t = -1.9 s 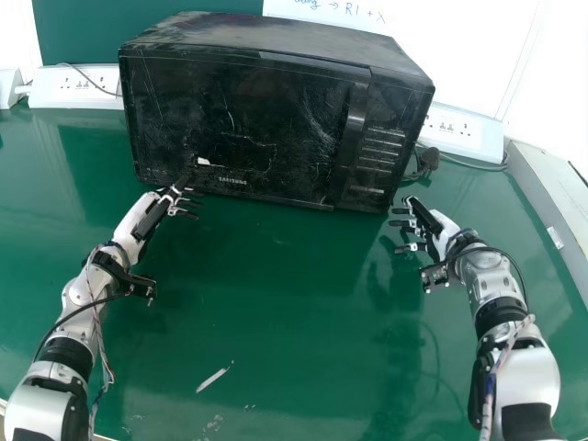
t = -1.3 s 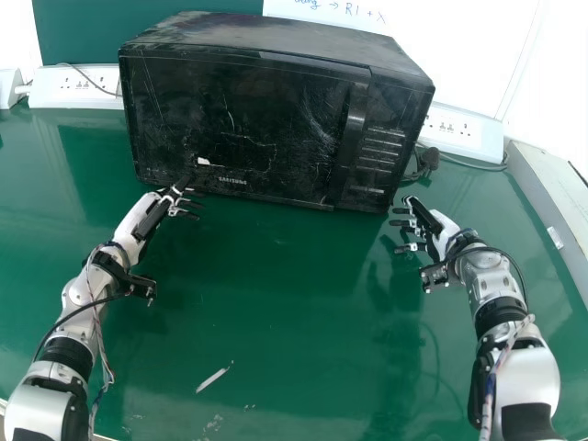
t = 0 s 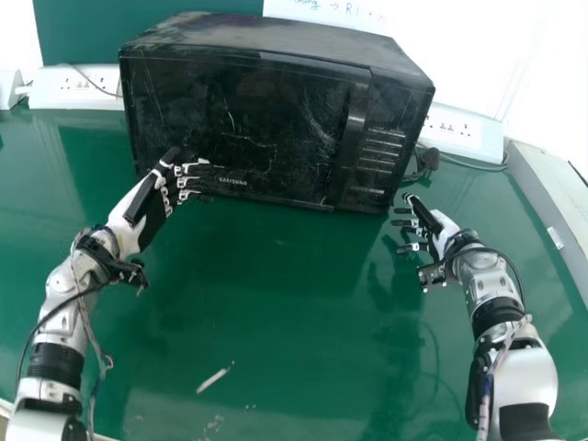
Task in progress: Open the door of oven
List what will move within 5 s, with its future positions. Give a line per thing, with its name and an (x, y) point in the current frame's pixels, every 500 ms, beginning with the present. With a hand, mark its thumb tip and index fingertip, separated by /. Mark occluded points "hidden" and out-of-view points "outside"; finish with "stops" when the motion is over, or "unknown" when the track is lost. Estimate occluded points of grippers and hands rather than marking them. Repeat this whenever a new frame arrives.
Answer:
left robot hand: (177, 148)/(214, 166) (172, 141)/(218, 159) (170, 125)/(229, 142) (174, 116)/(243, 132) (184, 105)/(255, 123) (202, 101)/(266, 122) (227, 105)/(280, 128) (241, 101)/(285, 126) (249, 92)/(286, 118) (261, 94)/(292, 121) (275, 98)/(300, 126)

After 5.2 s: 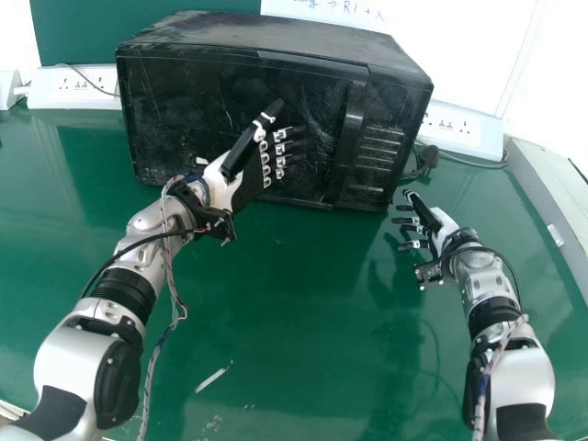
left robot hand: (281, 100)/(304, 129) (297, 100)/(313, 131) (307, 103)/(318, 133) (317, 107)/(324, 135) (326, 111)/(331, 139) (334, 112)/(336, 141) (340, 112)/(339, 142) (344, 115)/(341, 144) (349, 117)/(343, 145) (354, 119)/(346, 147) (366, 122)/(357, 151)

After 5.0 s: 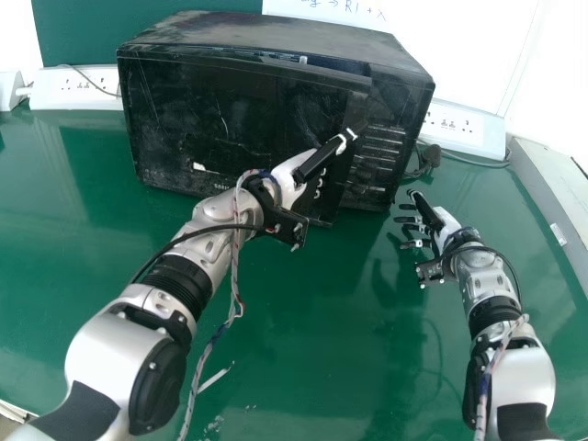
black microwave oven door: (243, 135) (243, 136) (243, 138) (243, 138) (242, 139) (241, 140) (239, 140) (236, 141) (234, 141) (231, 144) (226, 146)
left robot hand: (366, 122)/(356, 151) (365, 121)/(360, 157) (364, 121)/(364, 164) (362, 121)/(363, 168) (361, 121)/(360, 172) (359, 121)/(357, 176) (362, 125)/(354, 179) (364, 130)/(349, 181) (362, 132)/(346, 183) (357, 136)/(341, 187) (345, 143)/(331, 193)

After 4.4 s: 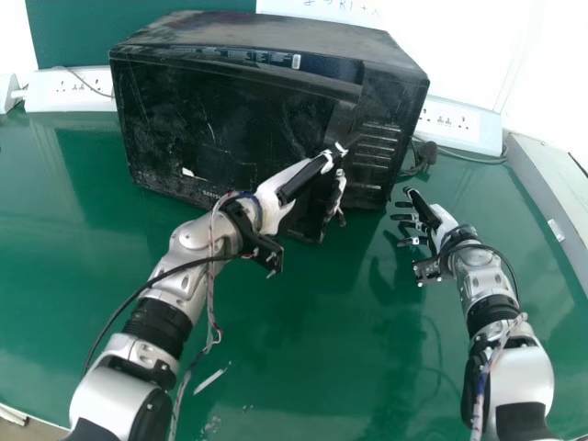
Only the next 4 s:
black microwave oven door: (232, 143) (227, 146) (222, 149) (217, 151) (216, 155) (214, 158) (210, 163) (206, 167) (201, 172)
left robot hand: (359, 134)/(343, 186) (347, 141)/(333, 191) (335, 149)/(323, 197) (323, 155)/(313, 203) (312, 161)/(304, 210) (301, 167)/(294, 216) (286, 174)/(281, 224) (268, 183)/(266, 233) (250, 191)/(251, 243)

